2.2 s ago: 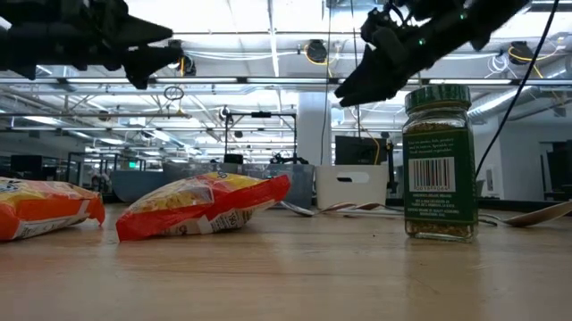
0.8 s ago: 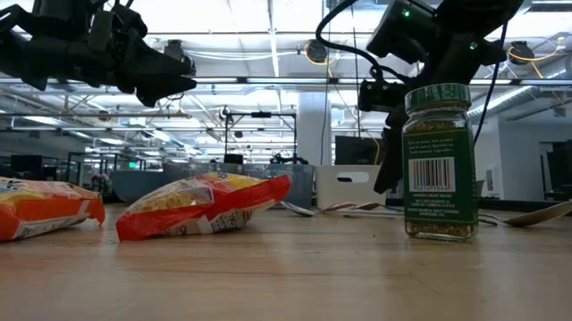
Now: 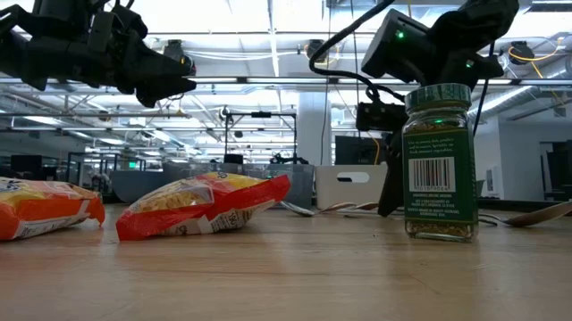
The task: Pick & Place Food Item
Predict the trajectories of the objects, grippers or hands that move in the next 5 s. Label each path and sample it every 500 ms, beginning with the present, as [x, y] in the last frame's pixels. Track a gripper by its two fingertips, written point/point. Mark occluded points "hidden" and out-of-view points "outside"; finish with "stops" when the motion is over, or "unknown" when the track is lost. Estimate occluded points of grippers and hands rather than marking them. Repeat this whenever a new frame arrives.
iridescent metal spoon: [413, 212] [412, 212] [403, 208] [391, 193] [368, 132] [347, 83] [340, 76] [340, 65] [341, 54] [328, 60] [325, 56]
robot's left gripper: [198, 85]/[191, 70] [198, 85]/[191, 71] [198, 86]/[191, 72] [198, 86]/[191, 72] [198, 86]/[192, 72] [213, 67]/[210, 49] [263, 60]/[265, 35] [300, 41]/[300, 11] [301, 47]/[303, 17] stops
robot's right gripper: [382, 214]/[383, 208] [383, 213]/[384, 211] [383, 211]/[383, 211] [379, 196]/[379, 196] [352, 142]/[352, 142] [333, 69]/[333, 69] [328, 65]/[328, 65] [330, 51]/[330, 51] [329, 46]/[329, 46] [320, 55]/[320, 55] [318, 52]/[318, 52]

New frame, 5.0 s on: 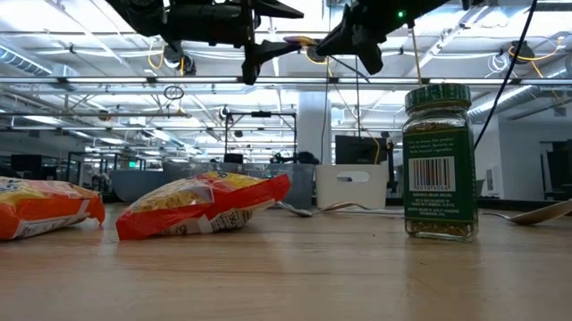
iridescent metal spoon: [325, 56] [324, 55] [322, 54] [320, 52] [311, 55] [293, 64] [275, 74] [261, 82] [255, 89] [249, 96] [254, 91]
robot's left gripper: [302, 44]/[303, 15] [302, 35]/[303, 27] [302, 31]/[302, 30] [301, 31]/[301, 30] [289, 36]/[289, 35] [276, 64]/[276, 64] [257, 52]/[257, 52] [243, 76]/[243, 76] [235, 77]/[236, 77] [236, 73]/[236, 73] [244, 65]/[244, 64]
robot's right gripper: [318, 52]/[318, 52] [318, 51]/[318, 51] [318, 52]/[318, 51] [317, 46]/[317, 45] [329, 23]/[331, 17] outside/[341, 3] [337, 39]/[334, 46] [318, 49]/[314, 54] [284, 52]/[280, 55] [257, 51]/[255, 52] [261, 58]/[259, 60]

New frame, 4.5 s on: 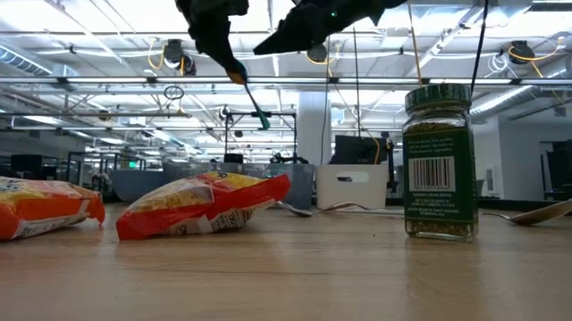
iridescent metal spoon: [249, 96] [254, 91] [259, 86] [261, 84] [263, 81] [269, 77] [279, 66] [286, 74] [293, 82] [282, 109] [276, 135]
robot's left gripper: [236, 73]/[236, 73] [244, 65]/[244, 64] [246, 63]/[246, 63] [246, 64]/[246, 64] [245, 65]/[245, 65] [247, 64]/[247, 62] [240, 57]/[239, 50] [220, 9]/outside [211, 20]/[207, 4] [213, 33]/[208, 18] [213, 37]/[208, 22]
robot's right gripper: [257, 51]/[255, 52] [261, 58]/[259, 60] [253, 62]/[251, 64] [251, 58]/[249, 59] [248, 54]/[248, 54] [251, 54]/[251, 54] [267, 53]/[267, 53] [274, 56]/[274, 56] [284, 46]/[284, 46] [271, 85]/[271, 85] [261, 111]/[261, 111]

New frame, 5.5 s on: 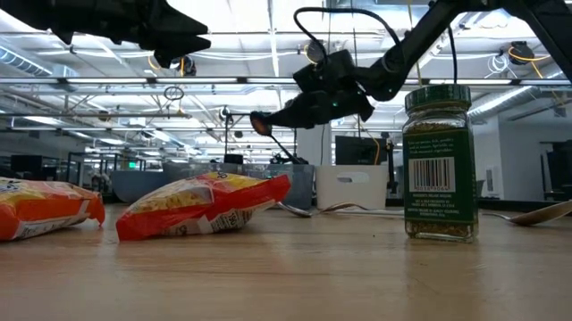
iridescent metal spoon: [277, 141] [281, 143] [277, 140] [287, 159] [286, 168] [286, 177] [287, 179] stops
clear plastic container: [279, 186] [282, 186] [282, 186] [296, 186] stops
white plastic bin: [352, 187] [354, 187] [354, 187] [368, 187] stops
robot's left gripper: [212, 44]/[209, 30] [212, 46]/[210, 33] [212, 46]/[210, 34] [212, 47]/[210, 35] [212, 48]/[210, 36] [212, 48]/[210, 36] [212, 48]/[210, 36] [212, 49]/[210, 37] [210, 66]/[211, 55] [238, 97]/[241, 91] [282, 128]/[282, 127]
robot's right gripper: [264, 119]/[264, 119] [269, 114]/[269, 114] [266, 117]/[266, 117] [275, 141]/[275, 141] [271, 151]/[271, 151] [269, 160]/[269, 160] [267, 160]/[267, 160] [264, 150]/[264, 153] [269, 67]/[268, 71] [320, 50]/[320, 53] [361, 83]/[362, 88]

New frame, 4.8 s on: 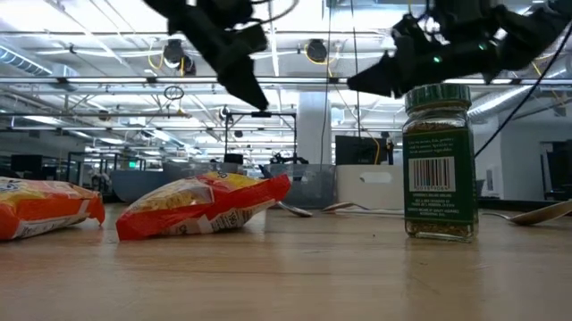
robot's left gripper: [268, 110]/[269, 107] [291, 152]/[291, 153] [289, 161]/[290, 164] [285, 168]/[285, 171] [284, 170]/[285, 171] [285, 171]/[285, 171] [281, 171]/[281, 171] [273, 174]/[273, 174] [276, 171]/[276, 172] [289, 143]/[290, 142] [272, 140]/[274, 140]
robot's right gripper: [348, 83]/[349, 87] [368, 81]/[370, 87] stops

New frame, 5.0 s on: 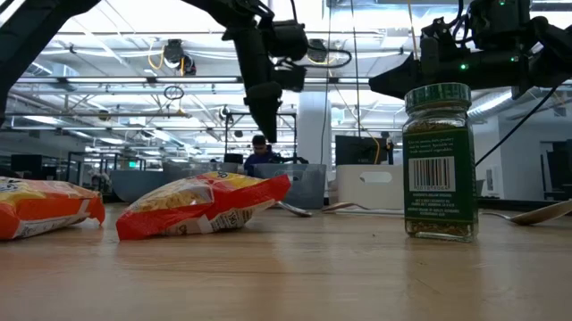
robot's left gripper: [272, 140]/[274, 140] [258, 62]/[257, 50] [236, 48]/[230, 30] [223, 45]/[211, 22] [208, 74]/[192, 46] [197, 128]/[189, 99] [228, 178]/[224, 157] [228, 191]/[223, 171] [237, 188]/[233, 168] [233, 203]/[230, 183] [231, 198]/[230, 190]
robot's right gripper: [368, 83]/[370, 88] [368, 76]/[370, 82] [368, 71]/[369, 78] [363, 28]/[359, 46] [330, 14]/[321, 36] [325, 41]/[315, 60] [329, 41]/[318, 57] [338, 37]/[330, 52] [337, 46]/[329, 57] stops

